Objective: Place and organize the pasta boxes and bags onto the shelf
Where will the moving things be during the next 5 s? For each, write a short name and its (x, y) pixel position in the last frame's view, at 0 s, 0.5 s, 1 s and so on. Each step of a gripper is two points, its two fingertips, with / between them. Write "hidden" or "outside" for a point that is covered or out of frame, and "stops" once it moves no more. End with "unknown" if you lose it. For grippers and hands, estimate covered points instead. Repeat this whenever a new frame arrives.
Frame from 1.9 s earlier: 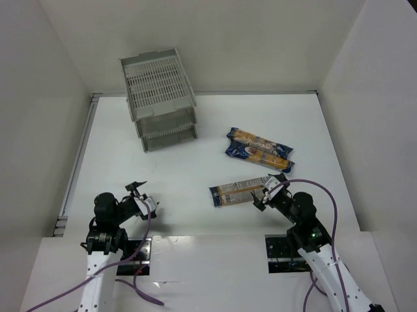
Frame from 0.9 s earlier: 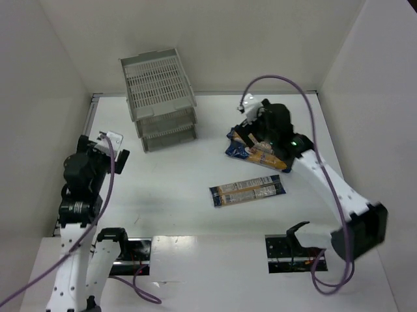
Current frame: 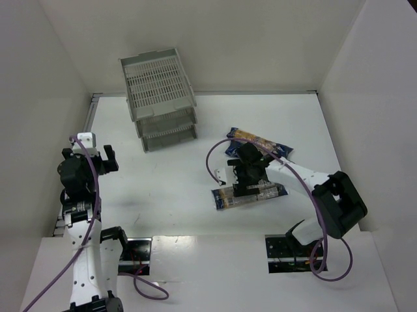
spaghetti bag with white label: (250, 194) (253, 198) (247, 191) (220, 182) (219, 182) (220, 179) (219, 176) (212, 171) (189, 137) (167, 78) (157, 69)
robot's left gripper: (87, 153)/(112, 151) (91, 153)/(116, 152) (92, 153)/(117, 153) (92, 153)/(117, 152) (94, 152)/(119, 152) (96, 152)/(120, 152) (97, 152)/(121, 153) (96, 152)/(121, 153) (95, 152)/(120, 153) (92, 154)/(117, 152) (102, 152)/(126, 153)
robot's right gripper: (247, 191)/(243, 170) (253, 207)/(244, 187) (248, 202)/(245, 188) (202, 189)/(207, 171) (205, 191)/(210, 172) (218, 185)/(225, 167) (220, 187)/(224, 172) (215, 182)/(216, 178) (197, 163)/(199, 159) (164, 69)/(168, 66) (155, 79)/(160, 77)

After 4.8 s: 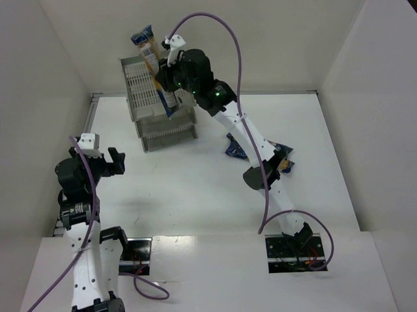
spaghetti bag with white label: (156, 70) (160, 67) (161, 75) (161, 79) stops
blue and yellow spaghetti bag: (259, 157) (259, 157) (259, 157) (259, 157) (259, 158) (258, 158) (251, 160) (223, 174) (189, 191) (188, 191) (183, 181)
robot's left gripper: (99, 152)/(123, 153) (104, 152)/(127, 154) (104, 153)/(127, 154) (104, 153)/(127, 154) (105, 152)/(129, 154) (108, 152)/(131, 155) (108, 152)/(131, 155) (109, 152)/(132, 156) (108, 153)/(131, 156) (106, 153)/(129, 155) (104, 153)/(128, 154)
robot's right gripper: (155, 77)/(159, 74) (157, 71)/(162, 69) (153, 71)/(167, 66) (151, 59)/(171, 52) (217, 141)/(232, 124) (254, 168)/(264, 151) (254, 157)/(256, 154) (197, 182)/(206, 165) (194, 203)/(198, 183) (194, 202)/(200, 189) (191, 194)/(194, 187)

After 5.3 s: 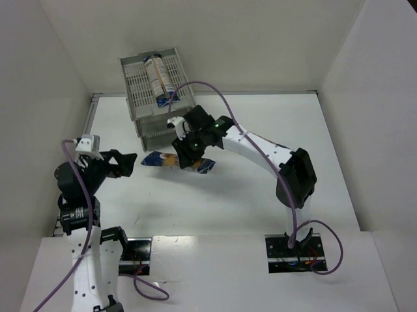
blue and yellow spaghetti bag: (179, 162) (182, 148) (188, 131) (178, 119) (171, 117) (165, 123) (165, 123) (164, 120) (158, 105) stops
robot's left gripper: (114, 151)/(135, 153) (131, 154)/(145, 153) (142, 159)/(153, 155) (139, 157)/(152, 154) (137, 157)/(150, 153) (136, 157)/(149, 153) (135, 156)/(148, 153) (132, 156)/(146, 152) (131, 156)/(145, 151) (119, 157)/(134, 148) (122, 167)/(133, 153)
robot's right gripper: (181, 167)/(185, 162) (183, 155)/(189, 151) (188, 137)/(195, 134) (180, 129)/(187, 127) (165, 126)/(172, 125) (154, 124)/(170, 121) (178, 140)/(178, 140) (175, 154)/(175, 154) (162, 124)/(162, 124) (224, 121)/(242, 110) (254, 144)/(267, 131)

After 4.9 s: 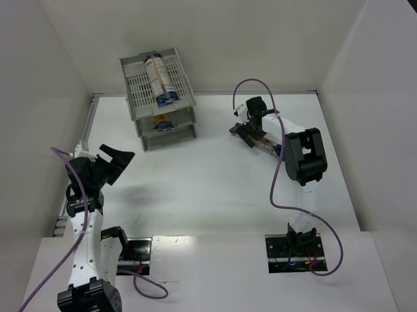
blue and yellow spaghetti bag: (261, 142) (251, 148) (210, 177) (200, 185) (199, 183) (185, 180) (193, 166) (195, 157) (189, 143) (186, 137) (184, 148)
robot's right gripper: (253, 145)/(266, 131) (252, 145)/(255, 140) (207, 190)/(212, 172) (205, 200)/(207, 180) (204, 188)/(206, 178) (185, 184)/(189, 178) (193, 168)/(198, 166) (190, 160)/(194, 162) (186, 142)/(190, 145) (186, 136)/(190, 138) (186, 138)/(197, 143)

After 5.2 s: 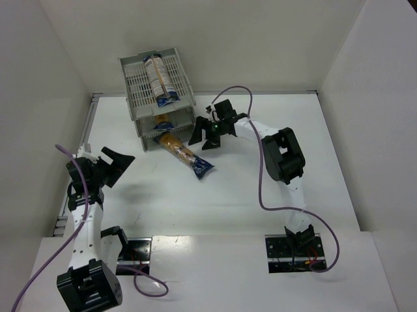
blue and yellow spaghetti bag: (184, 155) (184, 155) (174, 147) (164, 135) (163, 131) (162, 129) (161, 125) (160, 117) stops
robot's left gripper: (122, 170)/(133, 157) (82, 146)/(105, 138) (85, 155)/(107, 147) (86, 155)/(108, 147) (86, 155)/(109, 148) (89, 156)/(111, 149) (89, 156)/(112, 150) (89, 156)/(112, 150) (89, 155)/(112, 149) (93, 153)/(116, 149) (95, 153)/(119, 150)
robot's right gripper: (189, 144)/(201, 149) (215, 158)/(215, 158) (207, 171)/(207, 171) (173, 151)/(173, 151) (165, 154)/(165, 154) (173, 159)/(173, 159) (170, 155)/(170, 155) (159, 137)/(159, 137) (160, 152)/(168, 135) (252, 172)/(265, 159) (289, 175)/(308, 173)

